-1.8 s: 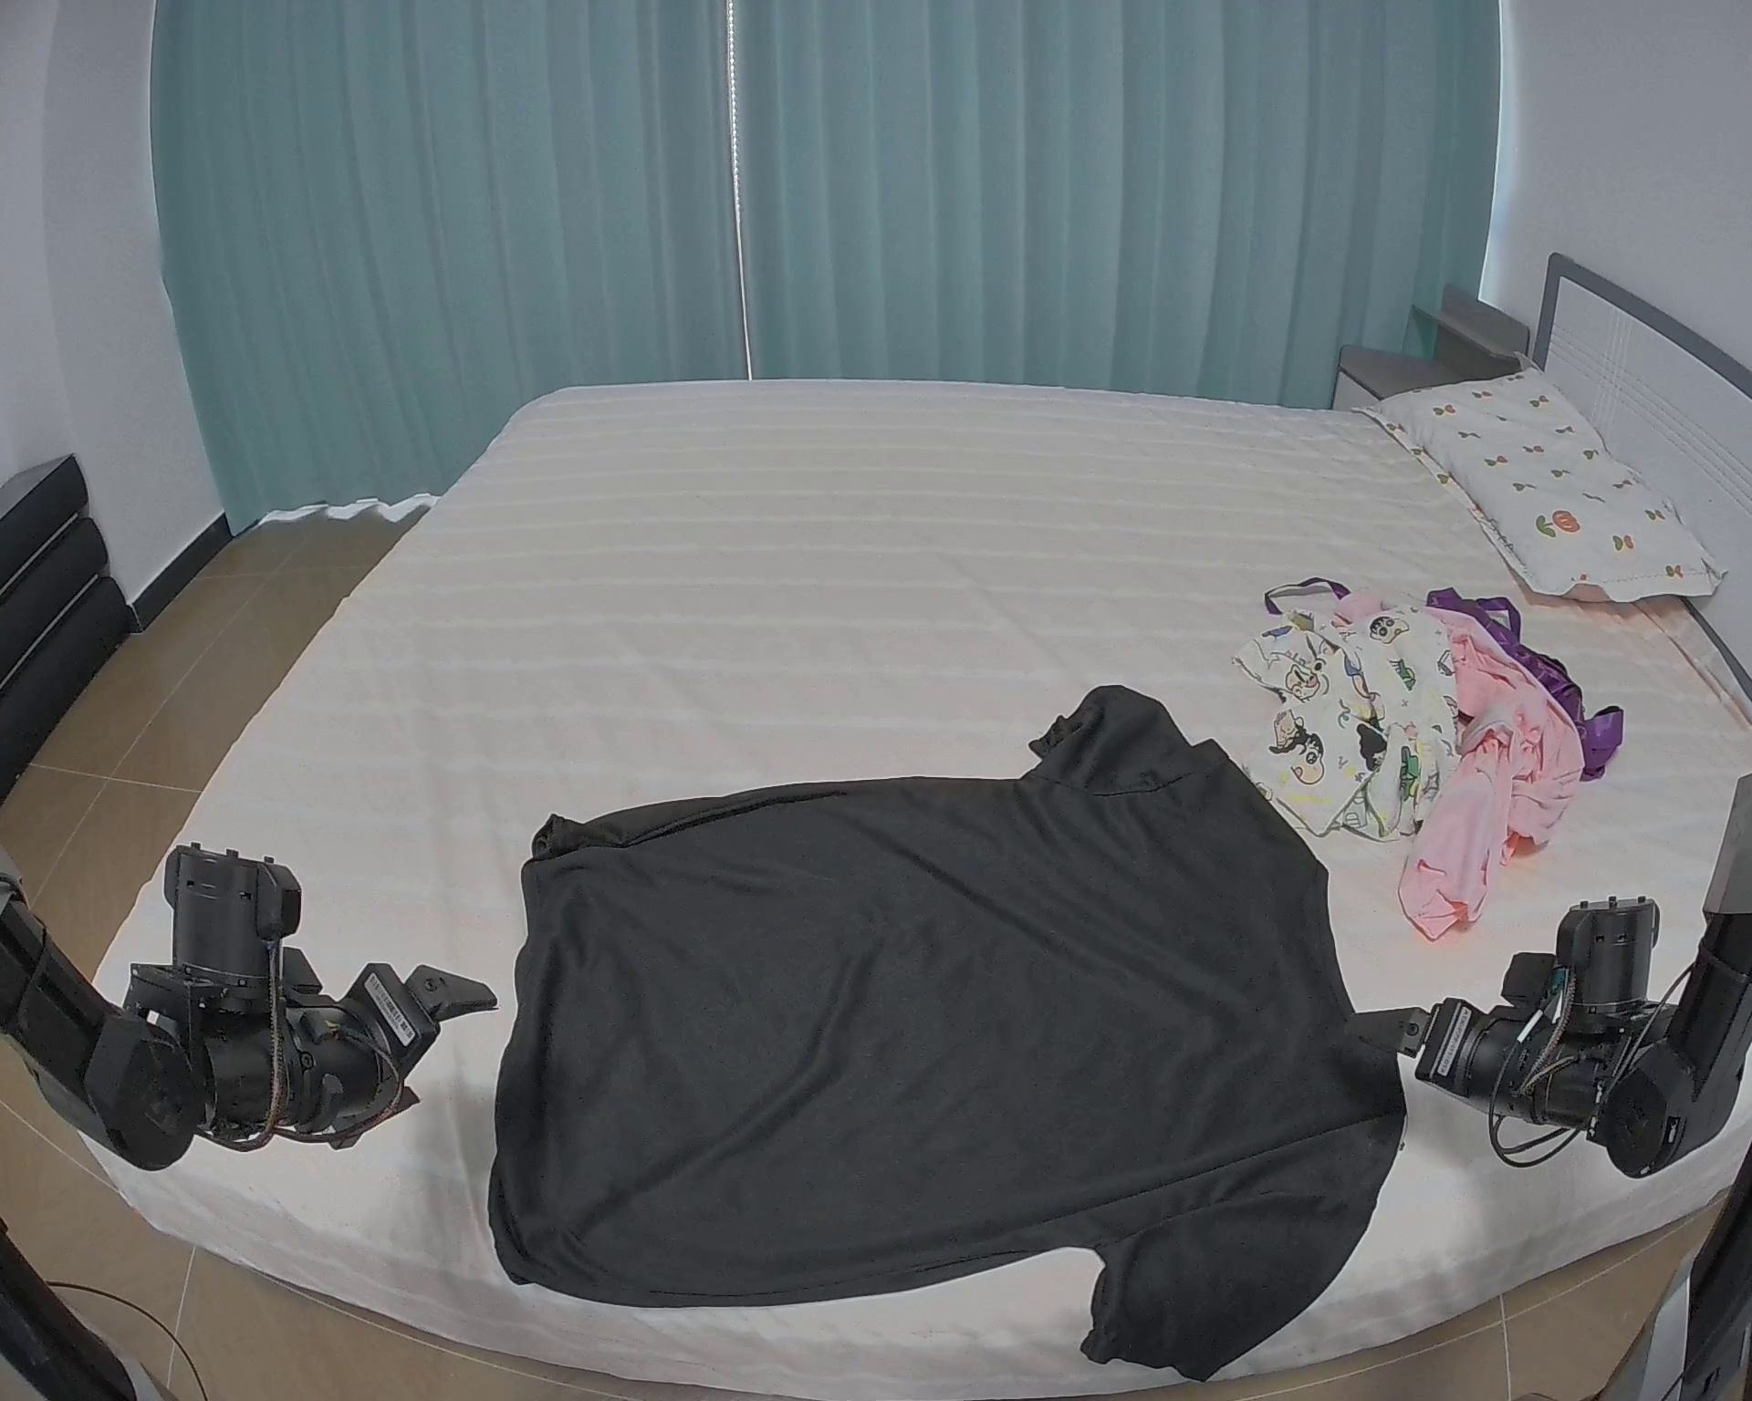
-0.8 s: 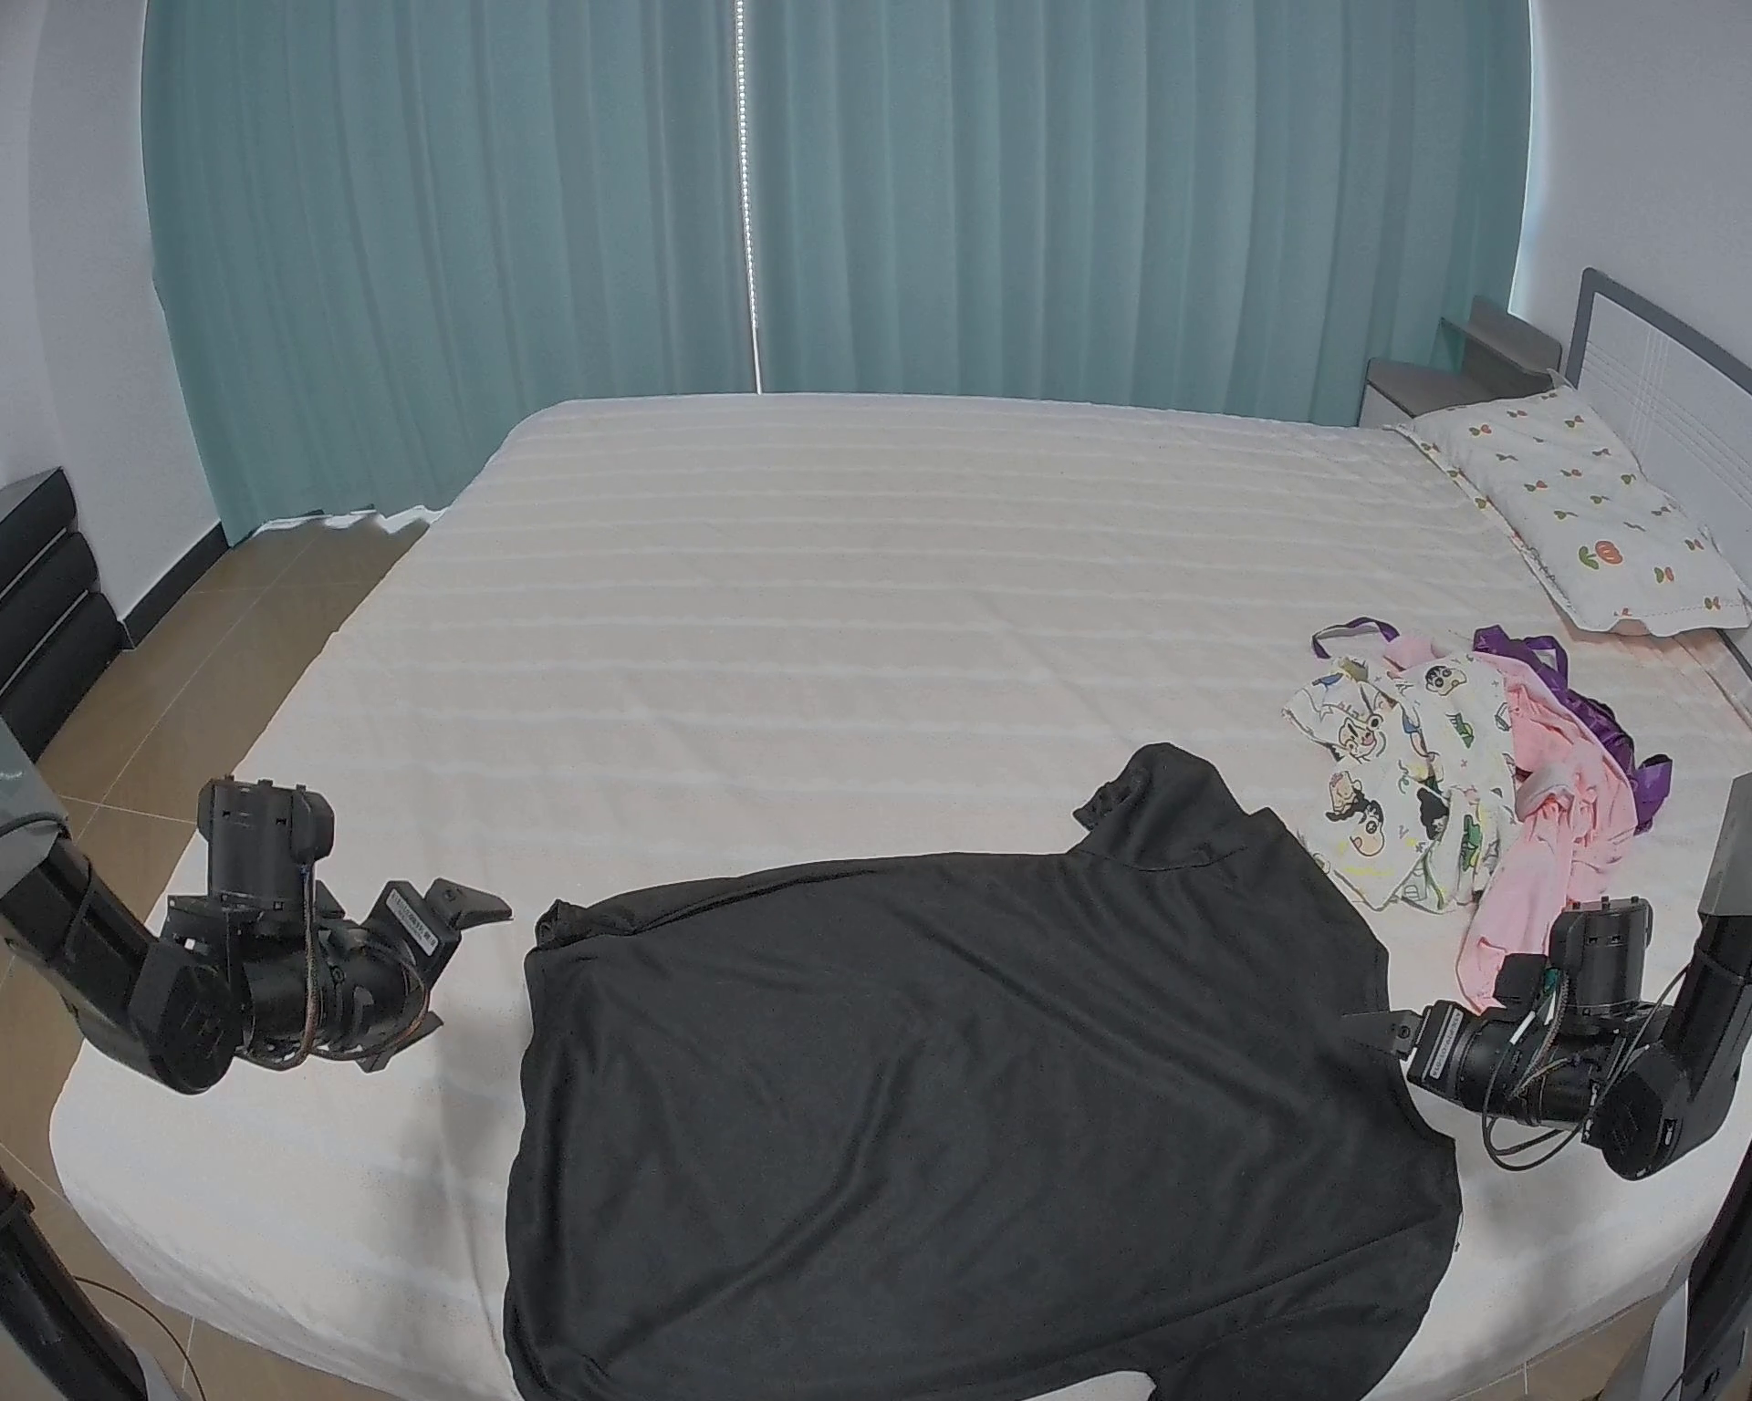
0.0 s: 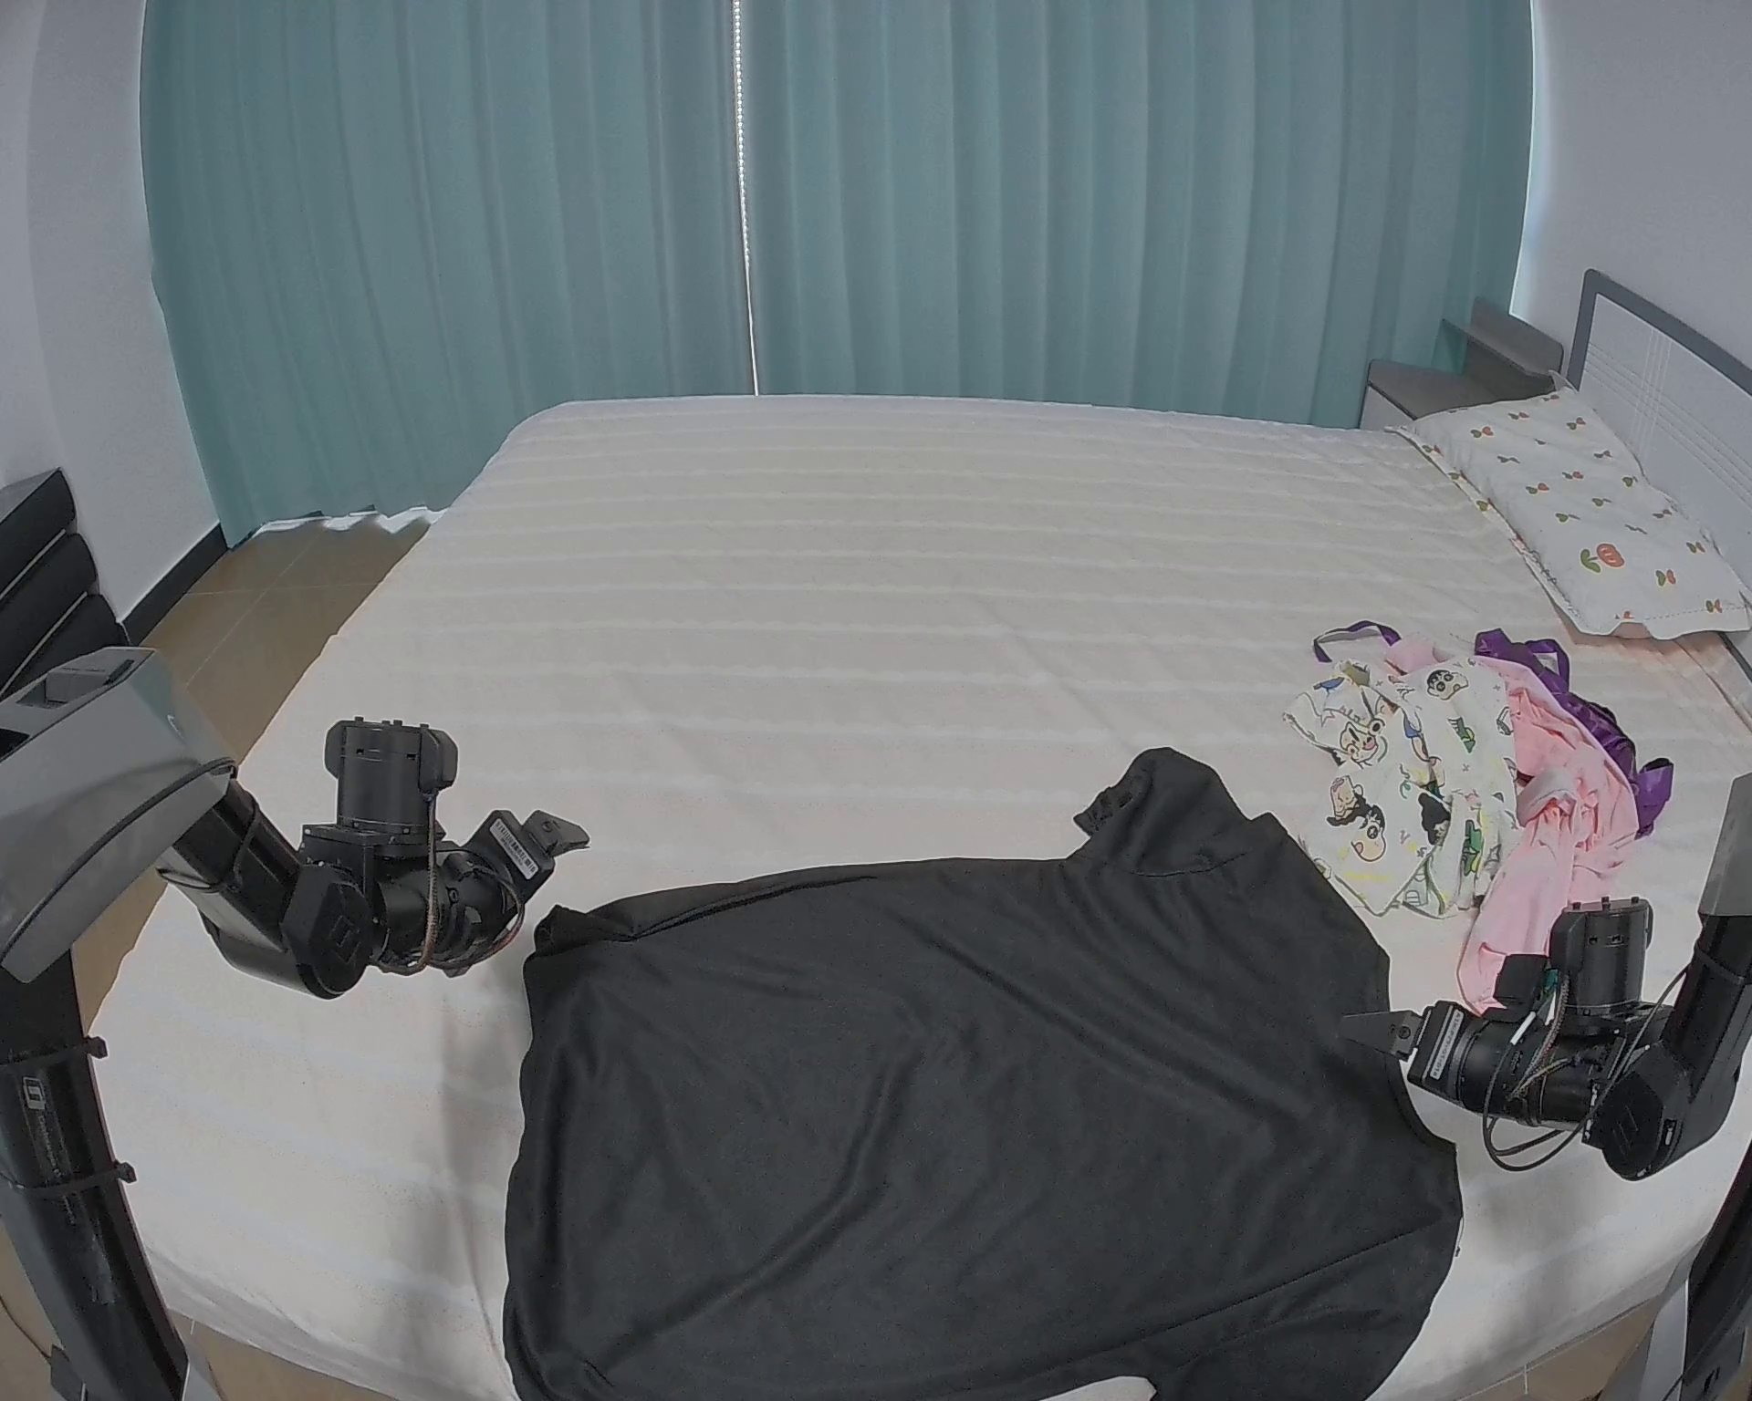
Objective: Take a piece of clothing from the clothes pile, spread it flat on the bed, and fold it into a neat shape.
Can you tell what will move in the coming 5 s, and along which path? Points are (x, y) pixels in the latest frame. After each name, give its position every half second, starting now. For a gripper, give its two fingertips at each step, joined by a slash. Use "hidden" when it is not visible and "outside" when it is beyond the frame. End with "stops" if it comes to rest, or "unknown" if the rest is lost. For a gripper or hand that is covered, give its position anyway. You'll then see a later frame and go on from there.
robot's left gripper: (506, 927)/(583, 841) (521, 936)/(611, 873) (546, 887)/(552, 884) (513, 836)/(518, 832) (482, 861)/(554, 798) (476, 853)/(547, 758) (492, 947)/(551, 833) (499, 1016)/(551, 897) (506, 1036)/(559, 919) stops
robot's right gripper: (1347, 1020)/(1421, 1059) (1346, 1023)/(1420, 1061) (1346, 1026)/(1420, 1065) (1345, 1012)/(1418, 1051) (1349, 972)/(1416, 1019) (1319, 884)/(1384, 940) (1192, 670)/(1261, 759) (1043, 716)/(1123, 796) (1036, 744)/(1119, 815) (1051, 773)/(1109, 819) (1084, 732)/(1088, 736)

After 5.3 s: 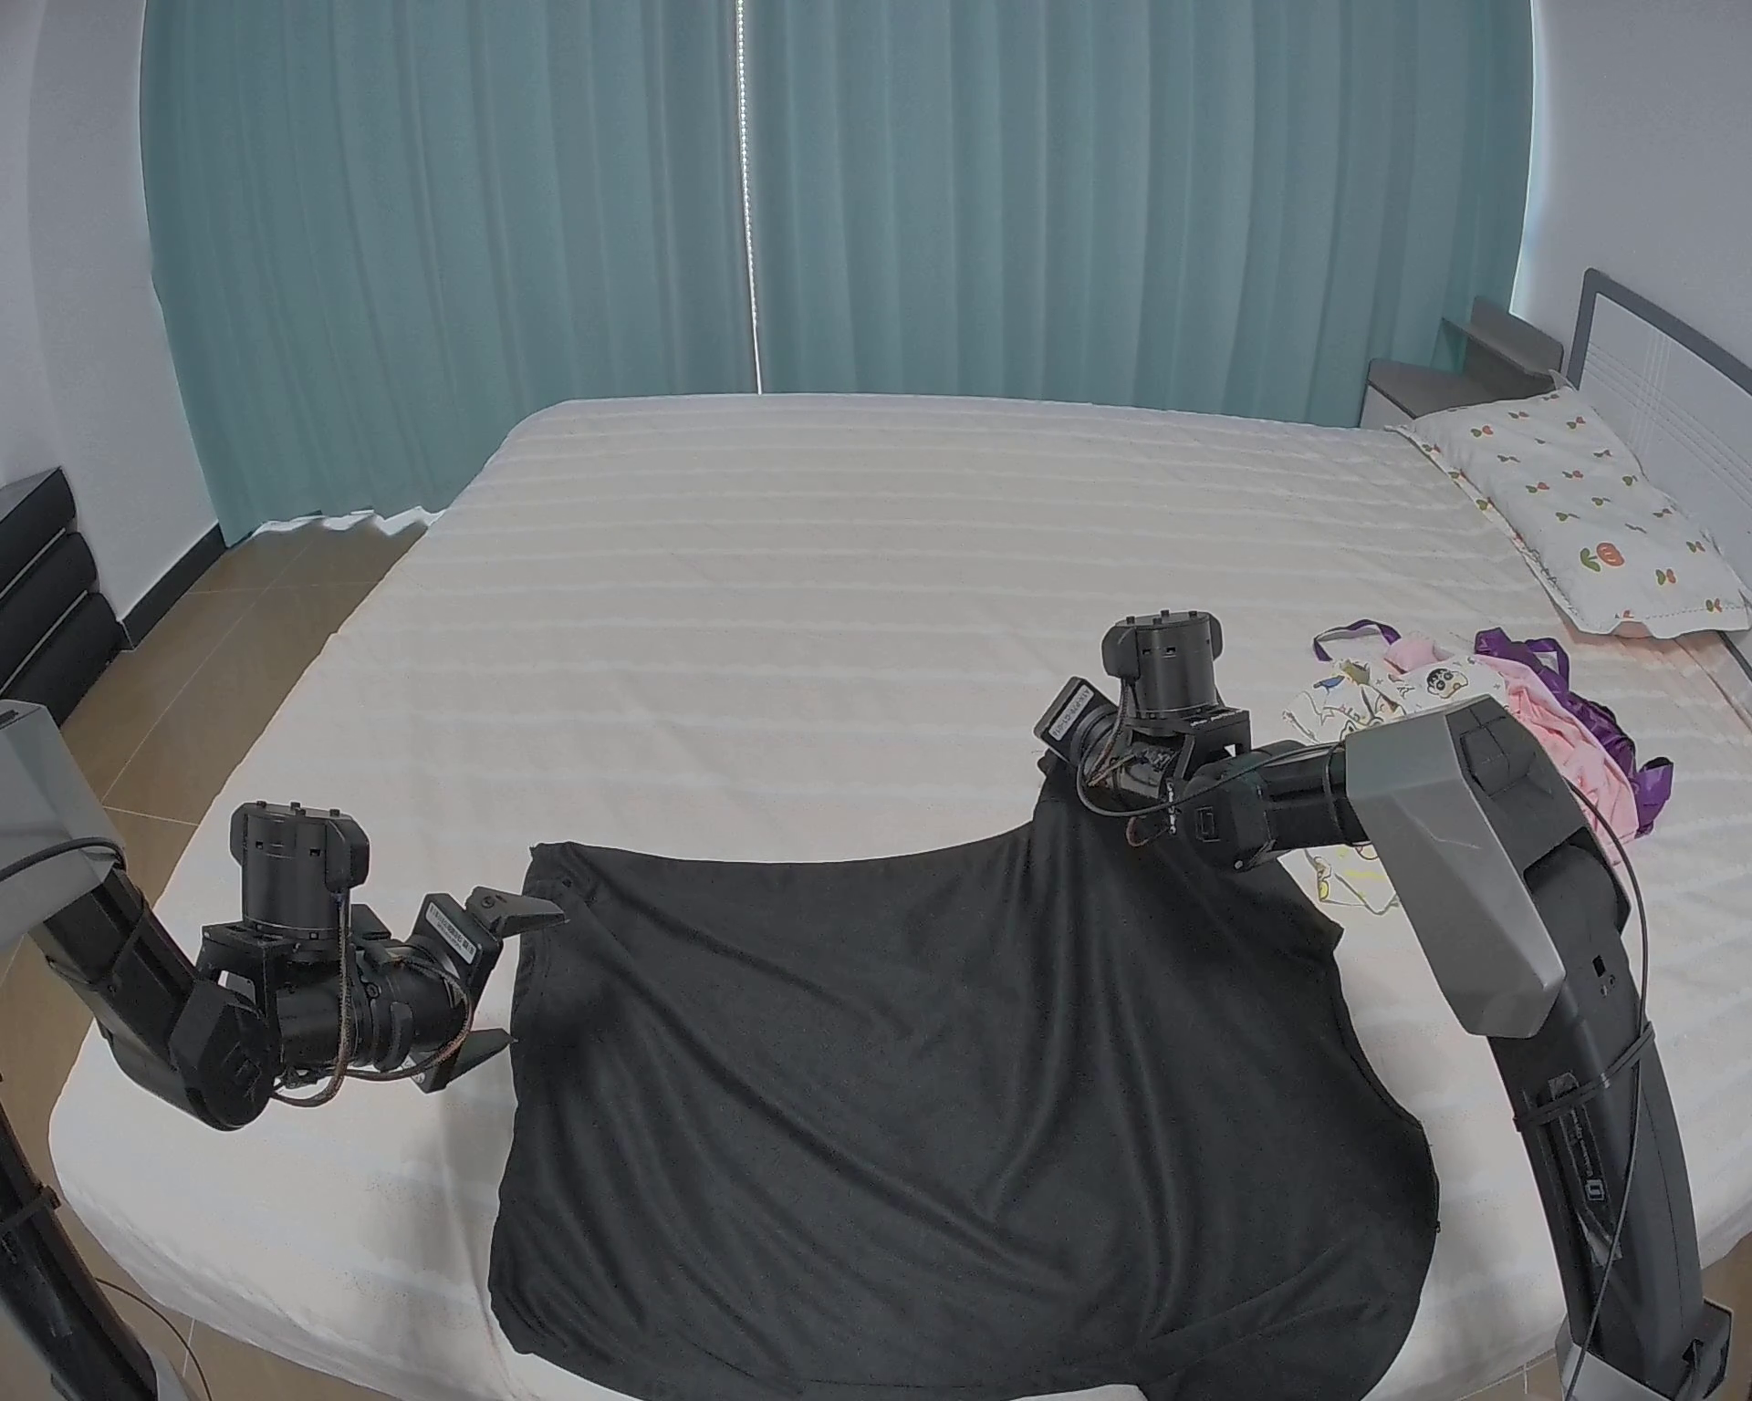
robot's right gripper: (1070, 720)/(1074, 724) (1044, 697)/(1127, 758) (1126, 699)/(1203, 766) (1167, 746)/(1190, 766) (1209, 721)/(1213, 724) (1221, 668)/(1224, 672) (1183, 690)/(1254, 746) (1167, 766)/(1245, 802) (1236, 769)/(1240, 771) (1234, 768)/(1260, 783) (1182, 785)/(1254, 819)

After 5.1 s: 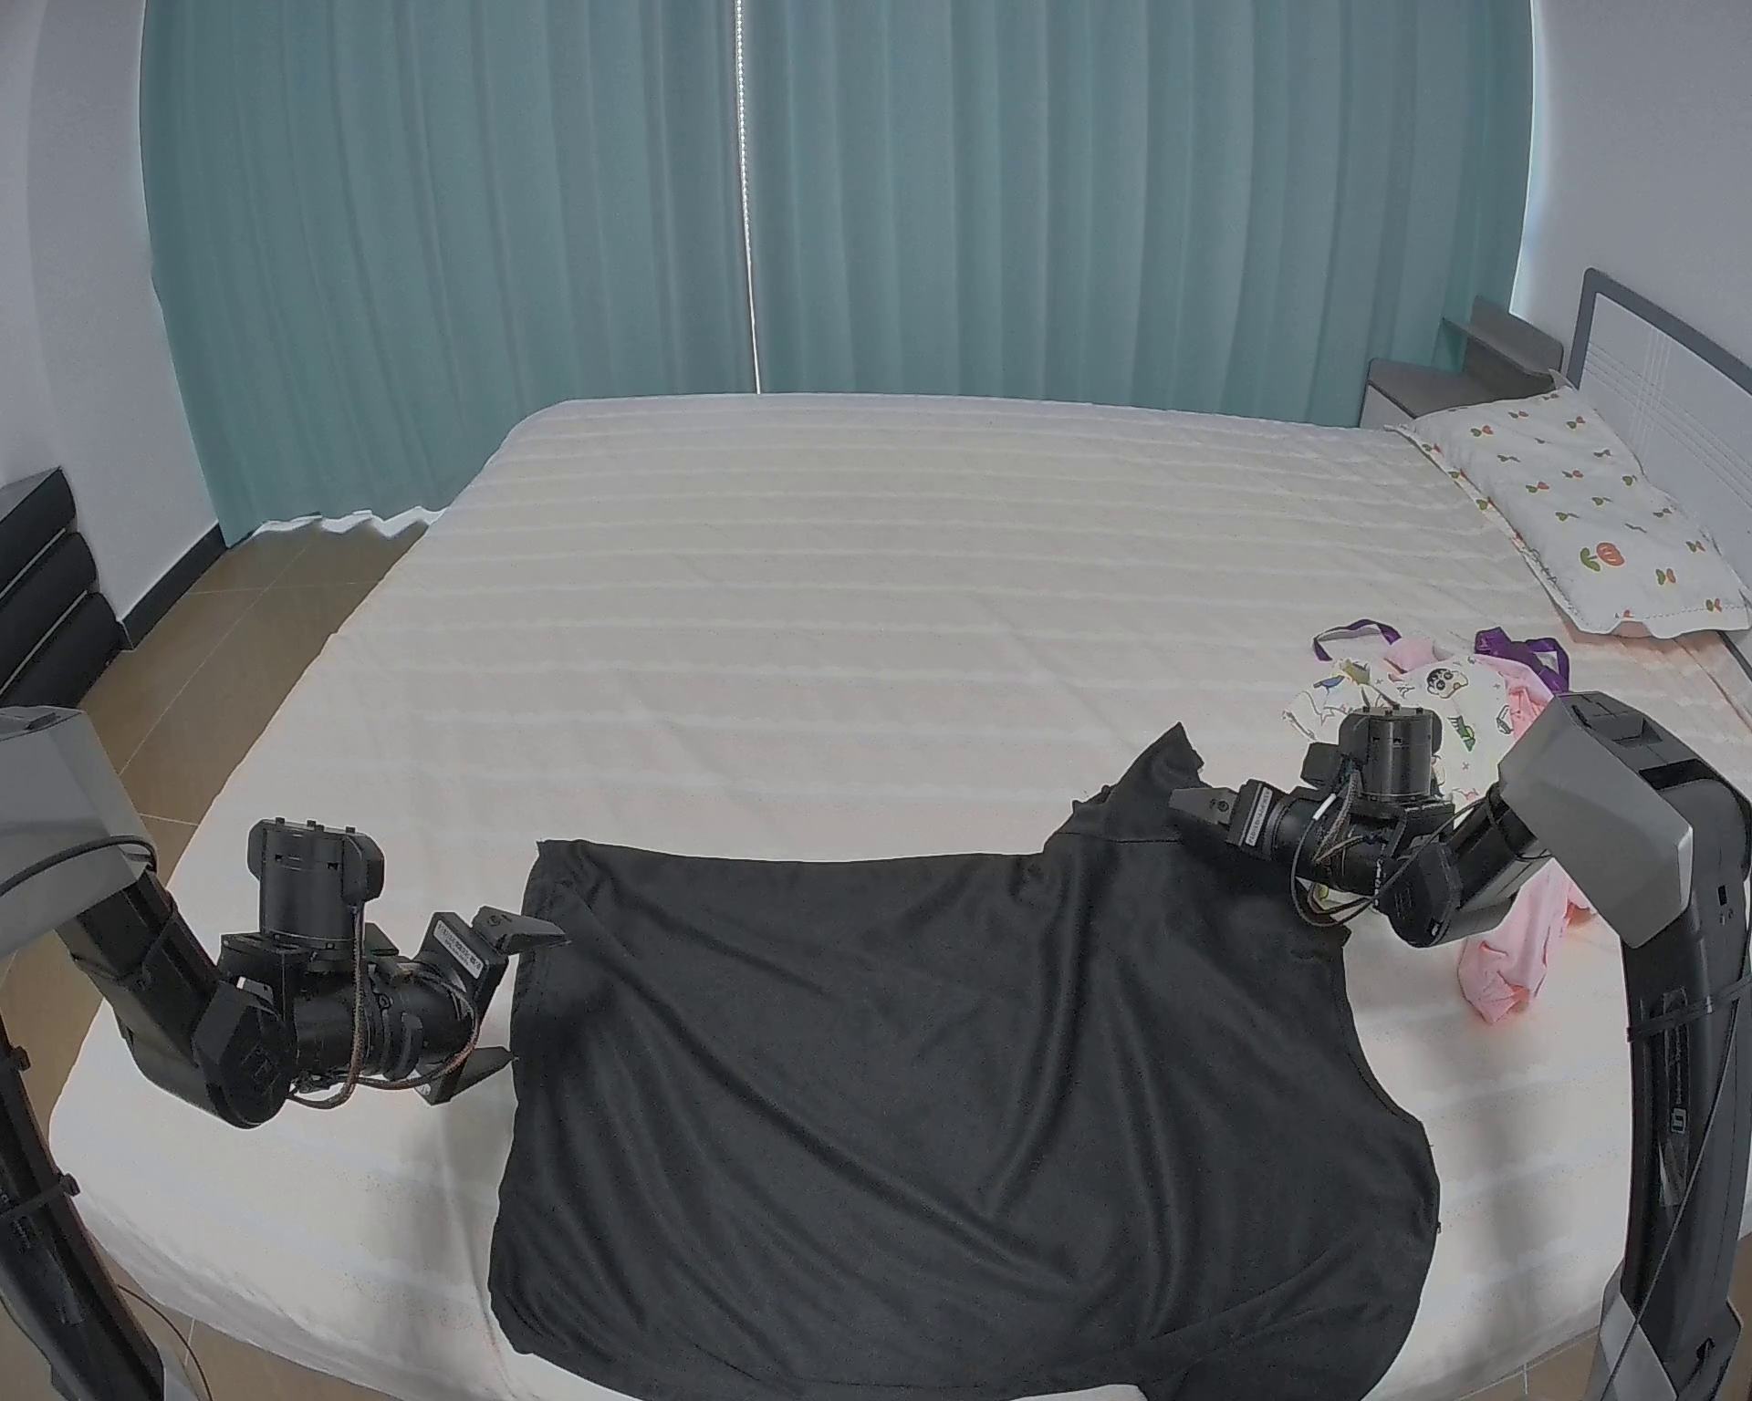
black T-shirt: (983, 1125) (988, 1122) (990, 1113) (994, 1108) (999, 1100) (999, 1103) (996, 1073) (996, 974) stops
robot's left gripper: (510, 1051)/(562, 938) (511, 1049)/(562, 937) (511, 1049)/(562, 937) (511, 1051)/(563, 938) (510, 1051)/(562, 938) (509, 1055)/(560, 943) (500, 1089)/(554, 976) (506, 1206)/(573, 1102) (527, 1201)/(604, 1106) (558, 1189)/(632, 1092) (546, 1181)/(613, 1085)
robot's right gripper: (1181, 791)/(1250, 822) (1246, 793)/(1251, 795) (1269, 745)/(1274, 748) (1277, 740)/(1282, 743) (1287, 734)/(1291, 737) (1243, 733)/(1316, 784) (1272, 836)/(1346, 902) (1337, 932)/(1398, 1008) (1332, 972)/(1394, 1047) (1327, 988)/(1390, 1062) (1324, 1001)/(1388, 1074)

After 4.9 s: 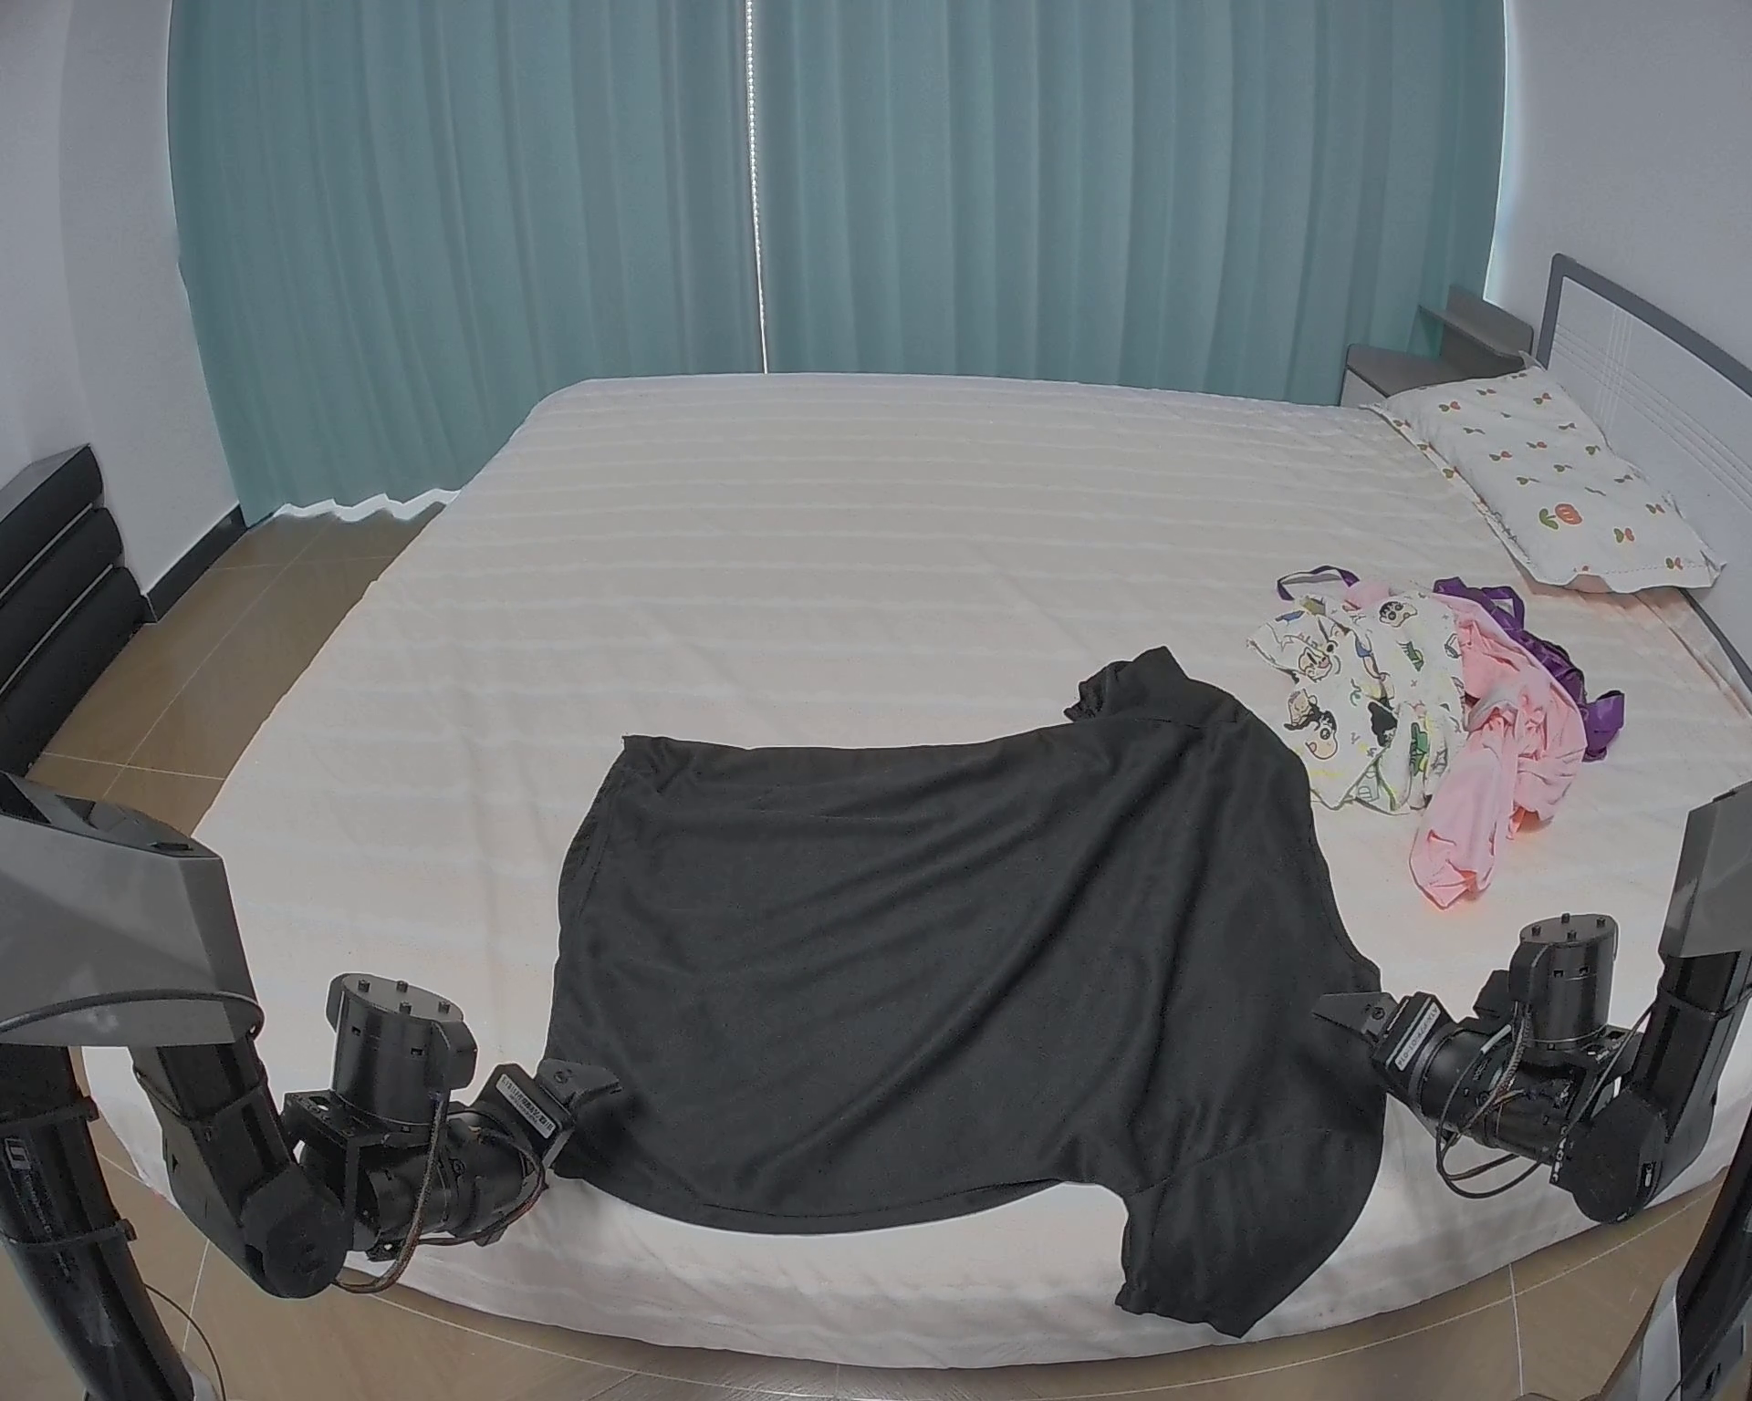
robot's left gripper: (544, 1181)/(613, 1083) (570, 1151)/(575, 1145) (533, 1158)/(537, 1151) (522, 1140)/(527, 1134) (518, 1120)/(522, 1113) (520, 1122)/(524, 1115) (524, 1126)/(529, 1119) (525, 1124)/(530, 1118) (524, 1121)/(529, 1114) (525, 1120)/(530, 1113) (529, 1139)/(534, 1133)
robot's right gripper: (1324, 1000)/(1388, 1073) (1323, 1008)/(1387, 1080) (1317, 1043)/(1385, 1109) (1334, 1076)/(1405, 1131) (1326, 1050)/(1383, 1103) (1360, 969)/(1362, 973) (1310, 928)/(1358, 970) (1310, 1057)/(1377, 1105) (1232, 1168)/(1315, 1197) (1281, 1211)/(1287, 1213) (1355, 1206)/(1360, 1207)

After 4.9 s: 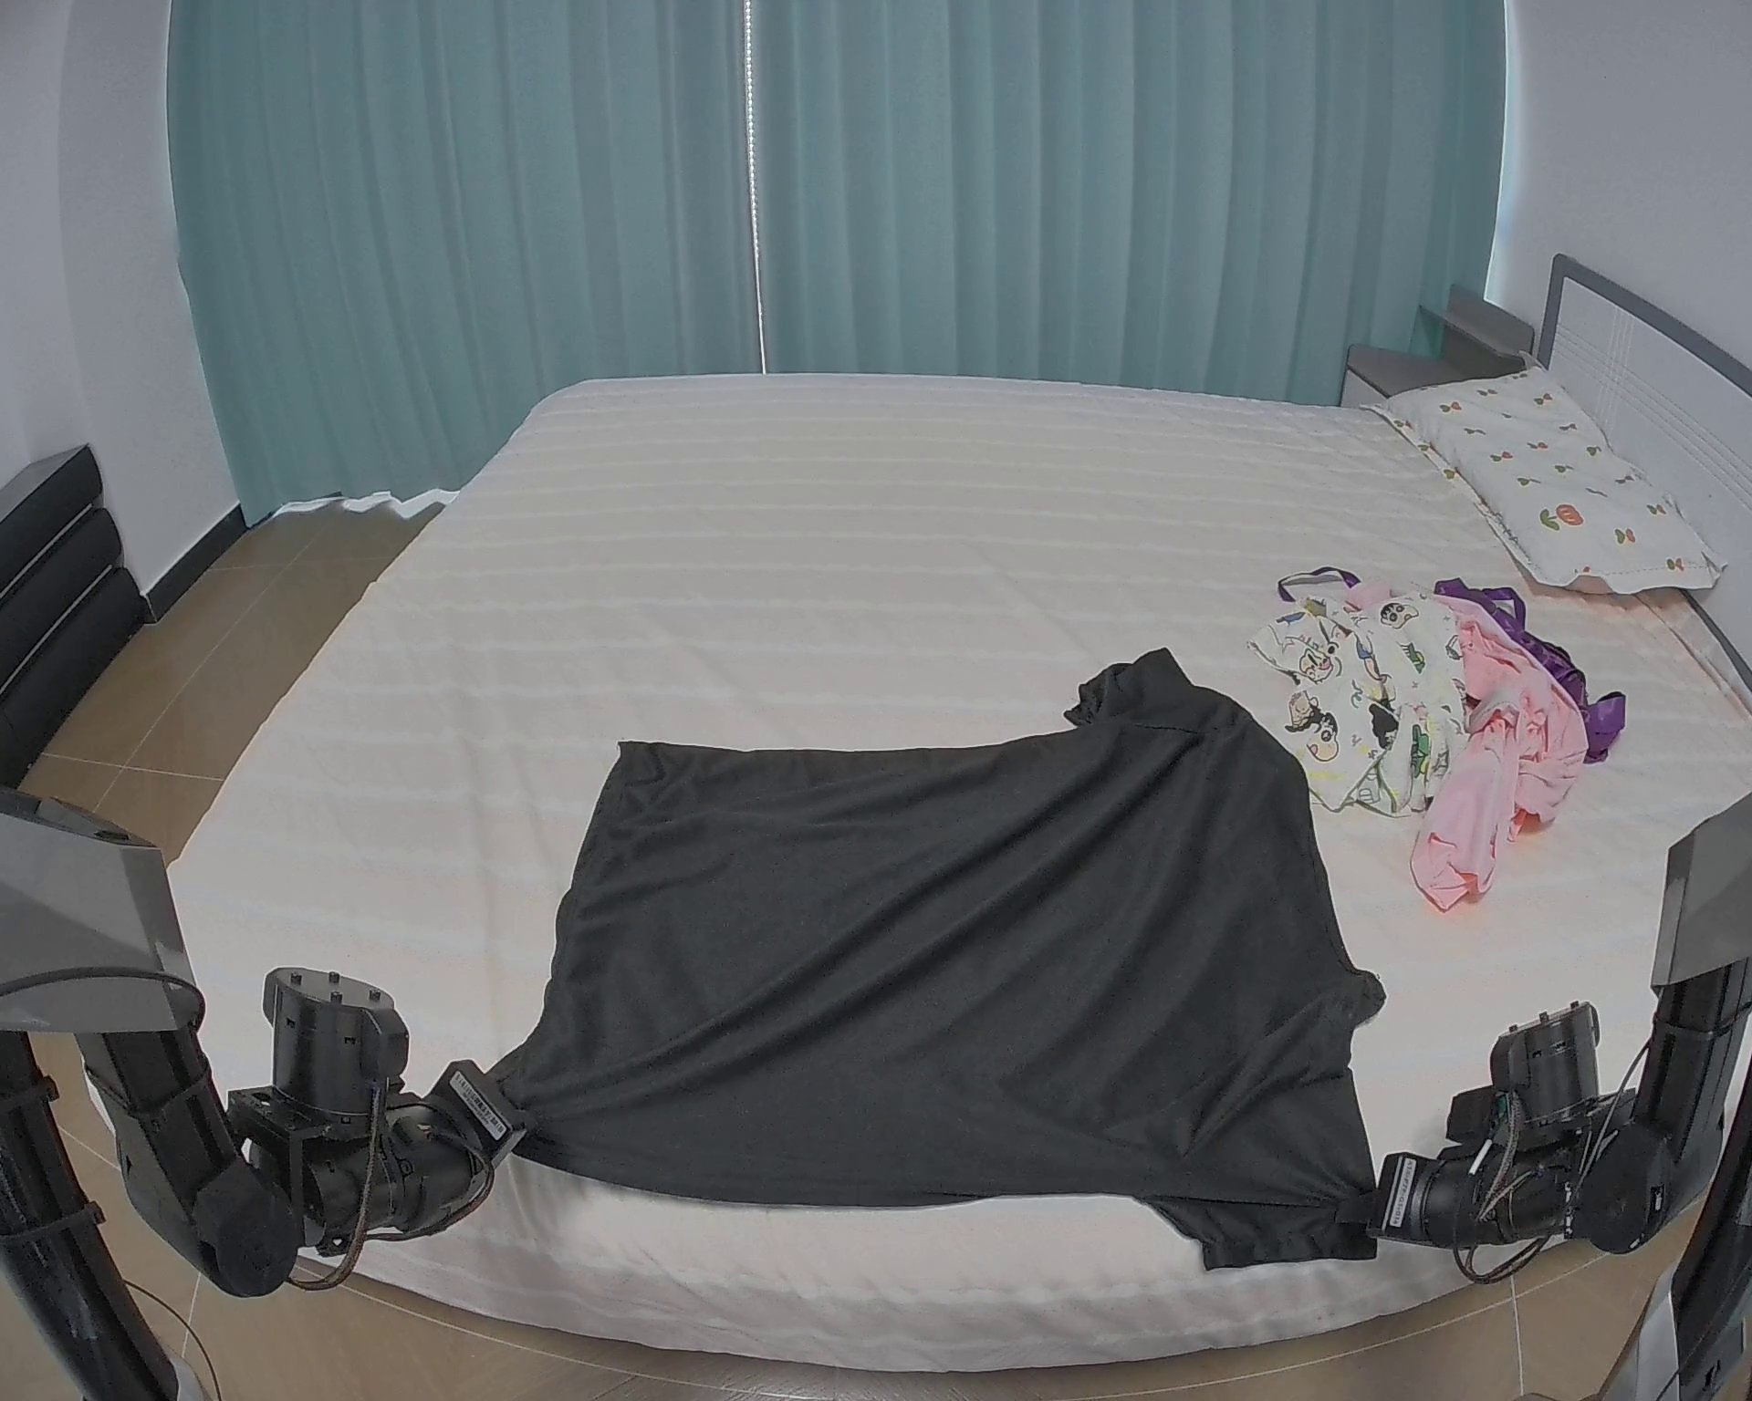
black T-shirt: (980, 966) (985, 977) (985, 977) (977, 982) (984, 989) (988, 1004) (987, 1013) (984, 995) (979, 960) (974, 985) (969, 1011)
robot's left gripper: (527, 1128)/(532, 1122) (503, 1191)/(558, 1142) (508, 1178)/(588, 1099) (526, 1179)/(531, 1174) (509, 1165)/(514, 1160) (538, 1218)/(544, 1213) (547, 1270)/(554, 1267) (518, 1144)/(523, 1139) (501, 1143)/(507, 1138) (496, 1222)/(502, 1218) (500, 1263)/(507, 1259)
robot's right gripper: (1343, 1208)/(1348, 1209) (1363, 1193)/(1368, 1195) (1368, 1187)/(1373, 1188) (1370, 1185)/(1374, 1186) (1386, 1222)/(1391, 1222) (1425, 1230)/(1430, 1229) (1436, 1239)/(1441, 1238) (1443, 1098)/(1447, 1100) (1453, 1028)/(1456, 1031) (1480, 1154)/(1485, 1154) (1498, 1157)/(1503, 1158)

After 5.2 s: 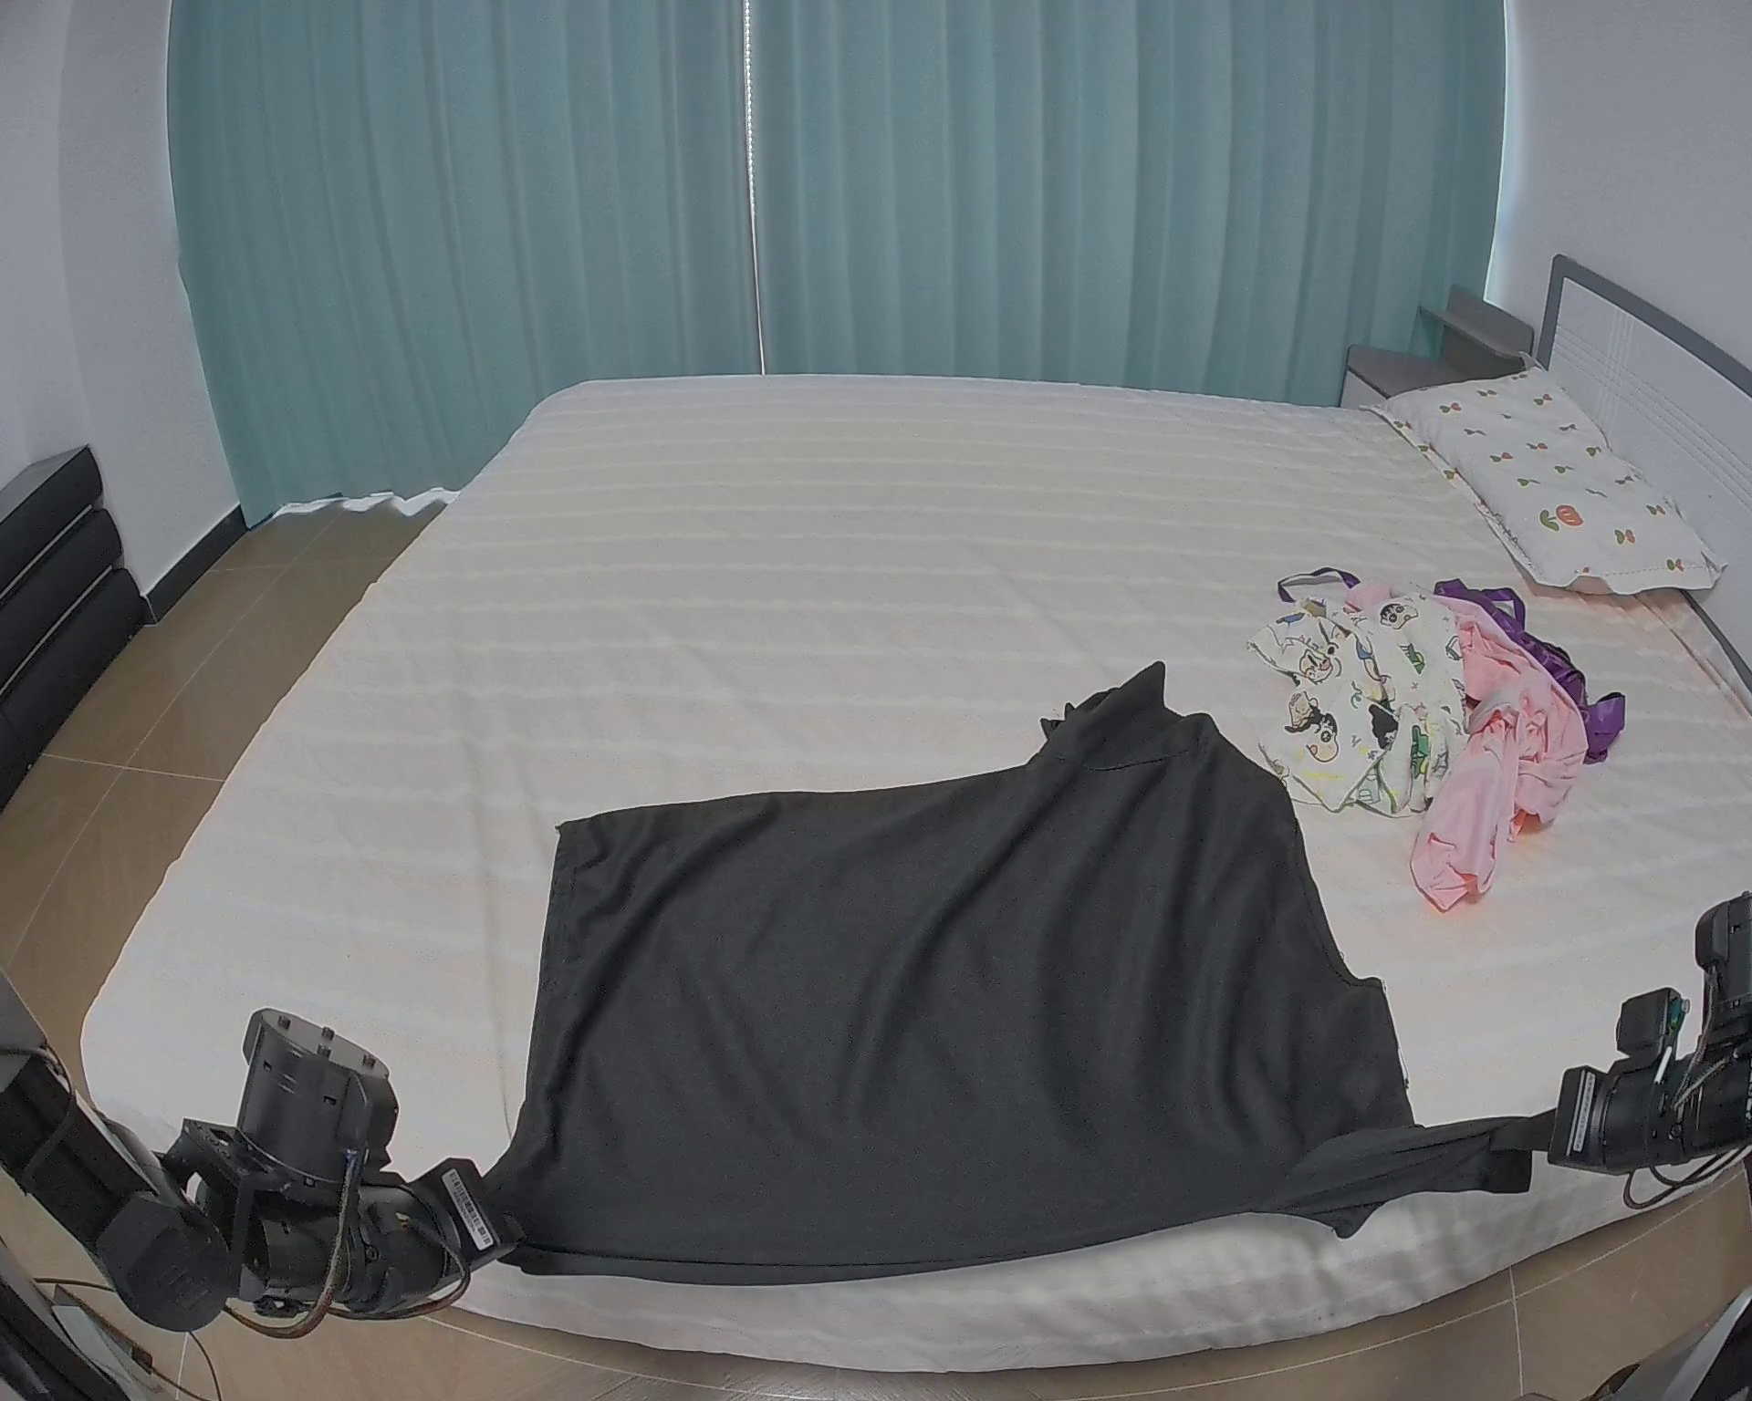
black T-shirt: (966, 1021) (969, 965) stops
robot's left gripper: (509, 1236)/(515, 1232) (516, 1079)/(522, 1074) (521, 1042)/(527, 1036) (545, 1013)/(550, 1007) (568, 1003)/(573, 997) (581, 976)/(585, 970) (535, 1032)/(598, 931) (494, 1022)/(550, 916) (508, 1035)/(561, 929) (550, 1060)/(612, 958) (596, 1043)/(667, 944)
robot's right gripper: (1501, 1133)/(1505, 1134) (1504, 994)/(1508, 997) (1447, 980)/(1451, 982) (1441, 947)/(1445, 951) (1403, 931)/(1407, 935) (1374, 939)/(1377, 944) (1378, 965)/(1382, 969) (1360, 964)/(1422, 1042) (1358, 939)/(1416, 1019) (1356, 946)/(1414, 1025) (1350, 952)/(1409, 1029)

